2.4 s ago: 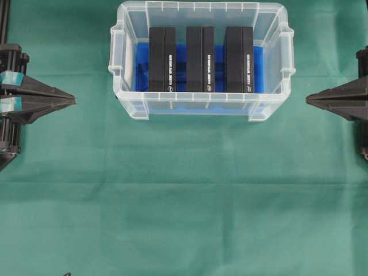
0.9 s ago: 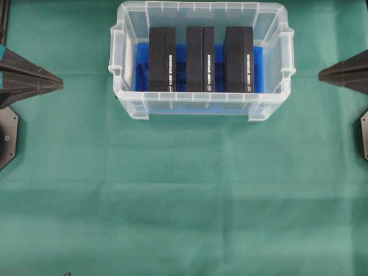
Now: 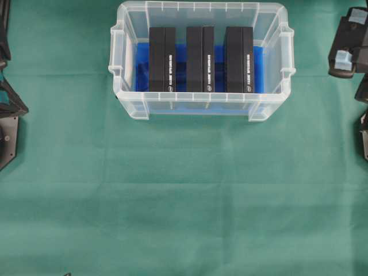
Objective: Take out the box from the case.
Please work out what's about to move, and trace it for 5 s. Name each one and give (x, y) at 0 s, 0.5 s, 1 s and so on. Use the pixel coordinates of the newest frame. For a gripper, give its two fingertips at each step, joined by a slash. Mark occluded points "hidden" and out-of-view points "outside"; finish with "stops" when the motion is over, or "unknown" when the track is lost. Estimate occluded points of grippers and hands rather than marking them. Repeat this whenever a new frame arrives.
left gripper: (28, 109)/(27, 112) (28, 110)/(27, 113) (16, 110)/(15, 114) (16, 100)/(14, 104) (19, 65)/(18, 69) (21, 50)/(20, 54) (29, 51)/(29, 55) (35, 54)/(35, 57) stops
right gripper: (355, 99)/(355, 95) (352, 99)/(354, 94) (351, 105)/(365, 92) (349, 100)/(367, 88) (344, 68)/(367, 58) (341, 48)/(367, 40) (340, 45)/(367, 39) (339, 49)/(367, 43) (339, 49)/(367, 44) (329, 49)/(361, 44) (287, 47)/(331, 43)

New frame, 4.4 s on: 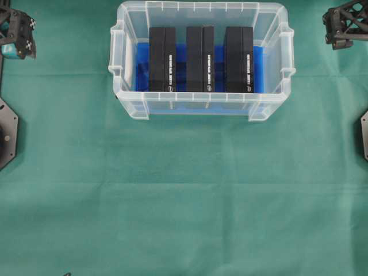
right gripper: (339, 49)/(367, 44) (298, 47)/(338, 43) (246, 43)/(296, 40) (224, 48)/(274, 44) (202, 53)/(252, 49) (181, 58)/(231, 53) (181, 58)/(231, 53) (181, 58)/(231, 54) (181, 60)/(230, 56) (182, 67)/(229, 62) (183, 70)/(227, 66)

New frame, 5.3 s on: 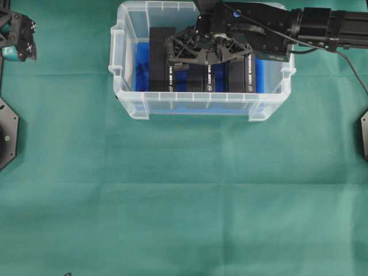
black rectangular box: (200, 60) (202, 60) (201, 58) (199, 55) (202, 47) (207, 41) (208, 40) (208, 39) (208, 39) (207, 43) (205, 74)
left gripper: (36, 57)/(36, 61) (36, 57)/(36, 62) (36, 57)/(35, 62) (36, 57)/(35, 62) (35, 58)/(35, 62) (35, 59)/(34, 63) (33, 59)/(33, 63) (33, 59)/(33, 63) (33, 59)/(33, 63) (32, 59)/(32, 63) (30, 61)/(29, 65)
right gripper: (183, 71)/(225, 66) (187, 70)/(219, 67) (185, 65)/(216, 62) (183, 60)/(214, 57) (185, 46)/(220, 43) (188, 40)/(225, 38) (189, 39)/(226, 36) (189, 39)/(226, 36) (189, 38)/(226, 35) (188, 43)/(225, 40) (186, 76)/(225, 73)

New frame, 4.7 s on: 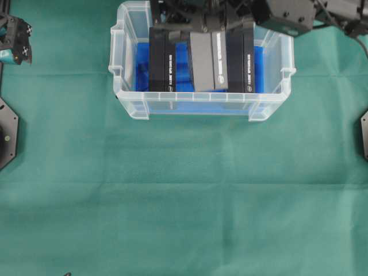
black rectangular box: (206, 46) (204, 92) (206, 142) (211, 171) (210, 179) (207, 182) (205, 185) (207, 184) (207, 180) (207, 176) (207, 176)
left gripper: (32, 60)/(31, 64) (29, 61)/(28, 65) (24, 63)/(24, 67) stops
right gripper: (187, 46)/(225, 43) (185, 94)/(224, 91) (186, 146)/(226, 143) (191, 177)/(231, 172) (191, 184)/(229, 179) (189, 187)/(225, 182) (189, 189)/(222, 185) (191, 189)/(223, 184) (188, 187)/(226, 181) (183, 185)/(231, 178) (184, 173)/(240, 167)

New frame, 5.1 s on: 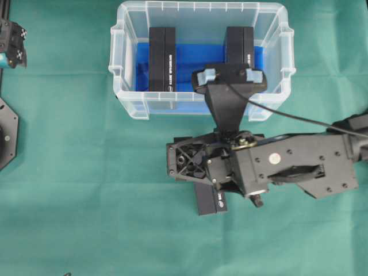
left gripper: (26, 64)/(26, 68) (26, 64)/(26, 68) (26, 64)/(25, 68) (25, 66)/(25, 70) (25, 67)/(24, 71) (26, 68)/(25, 72) (28, 68)/(27, 72) (30, 67)/(29, 71) (28, 68)/(27, 72) (19, 62)/(40, 66) (31, 55)/(75, 57)
right gripper: (186, 166)/(244, 162) (187, 161)/(245, 157) (206, 163)/(264, 159) (276, 154)/(326, 149) (340, 142)/(367, 136) (354, 125)/(367, 118) (346, 91)/(367, 84) (339, 56)/(367, 50) (338, 53)/(367, 47) stops

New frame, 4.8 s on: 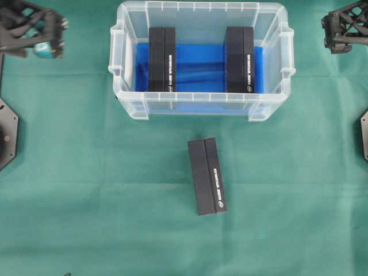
left gripper: (11, 56)/(53, 59) (51, 53)/(98, 56) (91, 49)/(144, 53) (123, 46)/(179, 51) (122, 46)/(179, 51) (121, 46)/(178, 52) (122, 50)/(178, 55) (127, 59)/(180, 64) (131, 66)/(181, 70) (135, 71)/(183, 75) (139, 71)/(185, 74)
right gripper: (338, 53)/(367, 47) (338, 53)/(367, 47) (338, 53)/(367, 47) (338, 53)/(367, 47) (338, 53)/(367, 47) (338, 53)/(367, 47) (338, 53)/(367, 47) (338, 53)/(367, 47) (337, 55)/(367, 49) (336, 58)/(367, 51) (332, 59)/(367, 52)

